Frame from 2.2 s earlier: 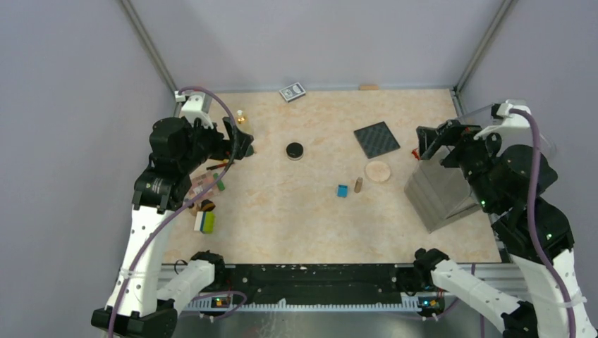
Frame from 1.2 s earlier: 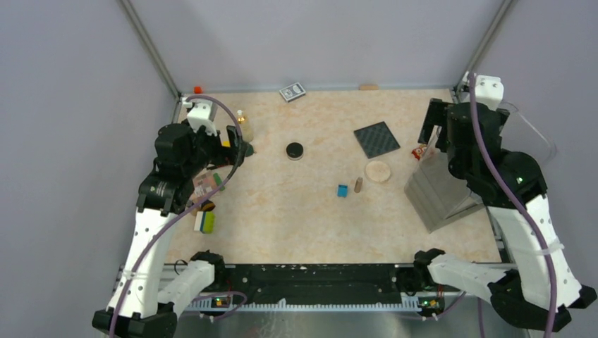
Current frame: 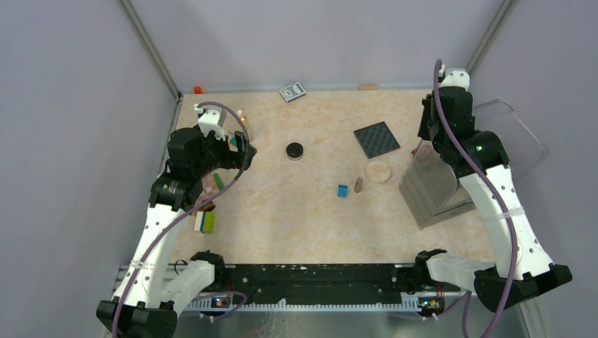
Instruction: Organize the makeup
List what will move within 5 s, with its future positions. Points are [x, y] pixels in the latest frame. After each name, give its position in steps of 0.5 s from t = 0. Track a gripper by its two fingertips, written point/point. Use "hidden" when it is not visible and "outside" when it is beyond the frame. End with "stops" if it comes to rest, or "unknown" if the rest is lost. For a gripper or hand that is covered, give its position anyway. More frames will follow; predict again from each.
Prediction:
clear acrylic makeup organizer: [469, 162] [460, 155] [452, 144] [438, 130] [414, 112] [381, 99] [370, 96] [366, 96] [363, 95] [360, 98] [347, 104]
clear organizer drawer: [442, 203] [434, 197] [427, 187] [417, 173] [400, 156] [371, 142] [363, 139] [361, 138] [359, 138] [356, 141] [343, 147]
dark square plate: [377, 139] [377, 139] [376, 138] [371, 132] [362, 120] hidden hidden hidden [347, 96] stops
round beige powder puff: [377, 171] [376, 169] [374, 166] [367, 162] [353, 157] [329, 153] [322, 152] [319, 153] [318, 153] [313, 154] [297, 157]
round black compact: [294, 150] [294, 150] [294, 150] [294, 150] [294, 150] [294, 150] [294, 150] [294, 150] [294, 150] [292, 150] [277, 150]
robot's left gripper: [229, 144]/[255, 149] [229, 144]/[255, 149] [230, 146]/[255, 151] [229, 155]/[255, 160] [224, 164]/[250, 168] stops
robot's right gripper: [424, 122]/[430, 122] [416, 114]/[418, 114] [413, 98]/[415, 99] [401, 82]/[403, 83] [373, 69]/[374, 69] [336, 55]/[337, 56] [314, 55]/[320, 57] [393, 40]/[412, 45] [403, 63]/[421, 67] [399, 67]/[405, 69] [379, 87]/[384, 90]

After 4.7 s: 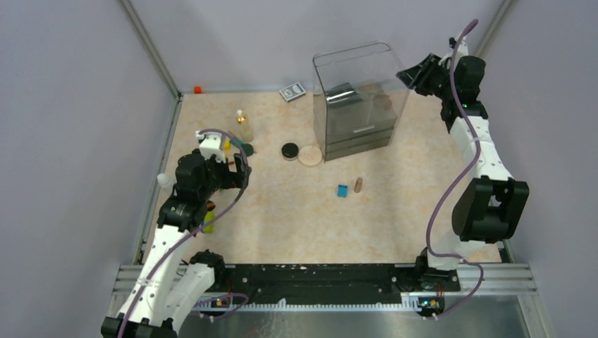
clear acrylic makeup organizer: [359, 100] [337, 108] [336, 108] [341, 103] [352, 93] stops
clear organizer drawer: [354, 143] [333, 151] [333, 151] [335, 146] [345, 135] stops
round beige powder puff: [310, 155] [285, 158] stops
round black compact: [290, 150] [266, 150] hidden [266, 150] stops
tan lipstick tube: [358, 185] [358, 185] [358, 185] [358, 185] [358, 185] [358, 185] [358, 185] [358, 185] [358, 185] [357, 186] [348, 196]
robot's left gripper: [223, 165]/[250, 168] [233, 166]/[258, 170] [274, 146]/[296, 152] [295, 120]/[313, 124] [302, 110]/[323, 116] [271, 109]/[296, 113] [232, 133]/[258, 131] [237, 144]/[262, 145] stops
robot's right gripper: [396, 75]/[402, 77] [378, 94]/[384, 96] [381, 97]/[387, 99] [381, 101]/[387, 104] [384, 104]/[390, 107] [390, 110]/[401, 115] [390, 133]/[403, 139] [379, 158]/[388, 165] [364, 160]/[372, 166] [360, 163]/[368, 170] [342, 176]/[347, 180]

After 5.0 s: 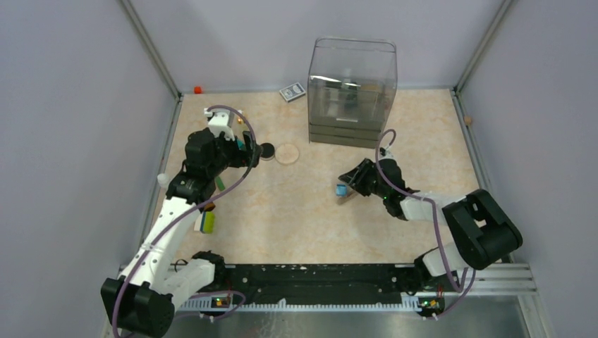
tan lipstick tube: [348, 197] [350, 210] [361, 220] [374, 233] [380, 242] [367, 227] [301, 187] [267, 192] [242, 199] [221, 202] [225, 204]
robot's left gripper: [236, 145]/[261, 148] [236, 145]/[261, 148] [236, 145]/[261, 148] [235, 146]/[261, 149] [235, 146]/[260, 149] [235, 146]/[260, 149] [232, 148]/[258, 150] [230, 148]/[256, 150] [227, 149]/[253, 150] [210, 168]/[237, 160] [209, 182]/[235, 173]
robot's right gripper: [341, 176]/[346, 180] [355, 172]/[362, 176] [367, 185]/[378, 191] [377, 217]/[395, 228] [376, 232]/[389, 242] [375, 226]/[377, 227] [293, 178]/[297, 178] [288, 169]/[304, 172] [317, 177]/[334, 181] [326, 175]/[344, 177] [330, 177]/[349, 179]

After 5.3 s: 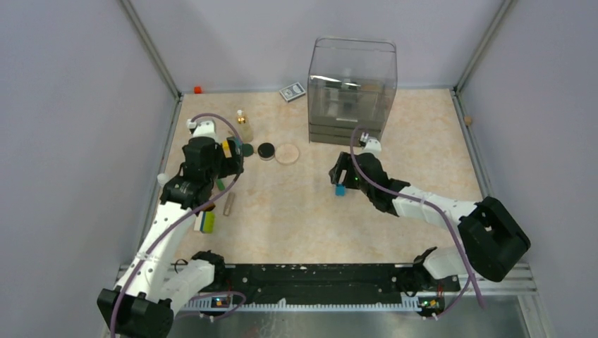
small blue cube: [340, 190] [340, 190] [336, 194] [296, 202] [278, 203] stops
robot's right gripper: [331, 171]/[350, 174] [330, 170]/[348, 172] [331, 185]/[345, 185] [288, 199]/[296, 198] [289, 192]/[304, 194] [331, 165]/[338, 170] [340, 154]/[341, 160] [345, 144]/[346, 152] [348, 139]/[349, 146] [349, 136]/[349, 140] [348, 138]/[348, 138]

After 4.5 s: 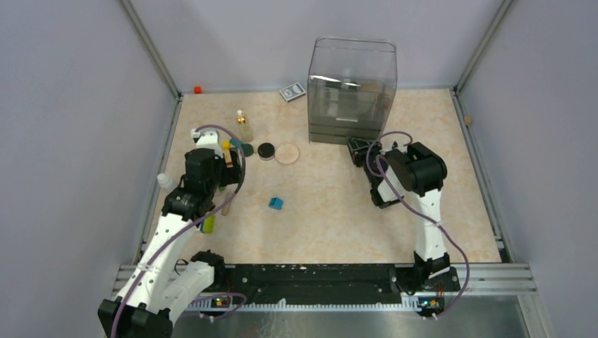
clear organizer drawer: [345, 134] [345, 134] [346, 145] [346, 152] stops
tan lipstick tube: [226, 204] [226, 204] [226, 204] [226, 204] [226, 204] [226, 204] [226, 204] [227, 204] [239, 203] [275, 187] [327, 156]
robot's left gripper: [211, 170]/[239, 167] [212, 170]/[240, 167] [213, 170]/[241, 167] [215, 170]/[242, 168] [213, 164]/[241, 161] [217, 176]/[243, 170] [225, 197]/[247, 189] [221, 198]/[242, 189] [236, 200]/[240, 198] [285, 177]/[286, 177] [324, 154]/[332, 151]
robot's right gripper: [348, 137]/[349, 140] [348, 138]/[348, 138] [350, 155]/[350, 155] [349, 170]/[351, 174] [353, 177]/[356, 182] [361, 168]/[374, 173] [367, 182]/[384, 188] [364, 185]/[380, 190] [363, 186]/[379, 191] [364, 187]/[381, 192] [370, 188]/[386, 194]

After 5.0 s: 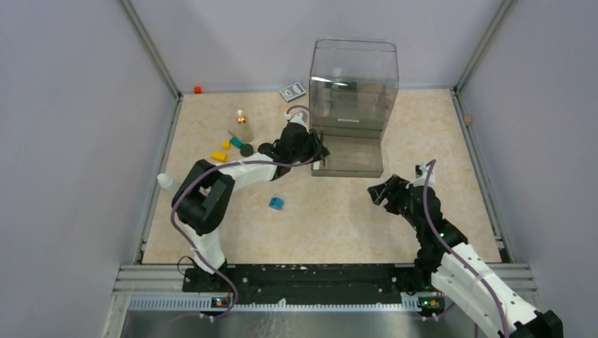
tan lipstick tube: [324, 156] [362, 160] [377, 157] stops
green lip balm tube: hidden hidden hidden hidden hidden hidden hidden [330, 146] [330, 163] [323, 163] [317, 163]
robot's left gripper: [323, 154]/[330, 152] [309, 151]/[327, 148] [233, 178]/[254, 167] [216, 191]/[234, 181] [217, 183]/[232, 175] [228, 180]/[230, 179] [278, 177]/[278, 177] [328, 154]/[329, 154] [325, 148]/[336, 149] [295, 149]/[310, 149] [241, 150]/[257, 143]
robot's right gripper: [370, 188]/[386, 194] [373, 192]/[389, 198] [370, 193]/[386, 199] [369, 193]/[385, 199] [370, 193]/[386, 199] [370, 193]/[387, 200] [372, 193]/[388, 199] [376, 194]/[392, 201] [380, 197]/[396, 204] stops

